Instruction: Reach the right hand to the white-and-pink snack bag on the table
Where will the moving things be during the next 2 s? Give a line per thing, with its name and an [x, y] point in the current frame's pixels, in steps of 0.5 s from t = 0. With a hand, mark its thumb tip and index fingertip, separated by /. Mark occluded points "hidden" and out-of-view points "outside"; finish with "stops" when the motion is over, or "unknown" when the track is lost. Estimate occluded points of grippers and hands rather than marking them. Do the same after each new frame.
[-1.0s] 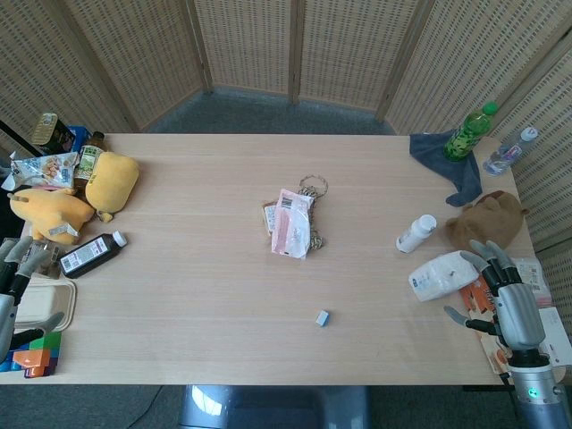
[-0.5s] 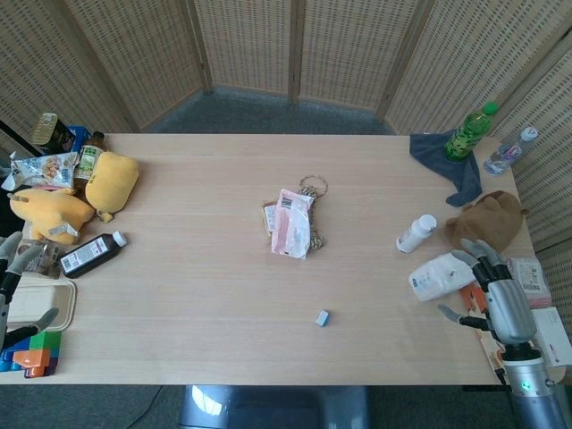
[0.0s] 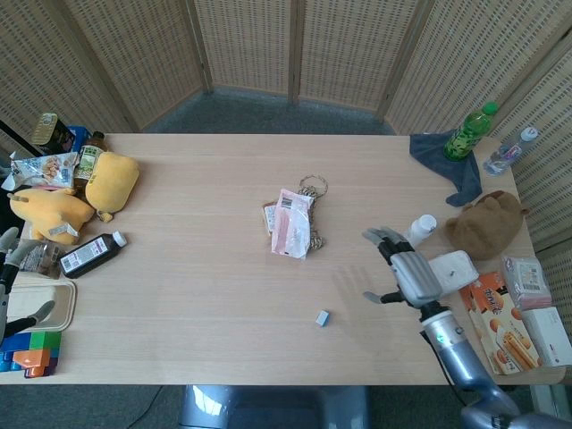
white-and-pink snack bag: [292, 223] [290, 222] [284, 219] [280, 218] [283, 223]
left robot hand: [53, 302]/[38, 242] [50, 299]/[35, 240] [46, 298]/[30, 240] stops
right robot hand: [364, 294]/[363, 234] [321, 274]/[318, 218] [295, 259]/[290, 207] [285, 256]/[279, 203] [287, 250]/[287, 221]

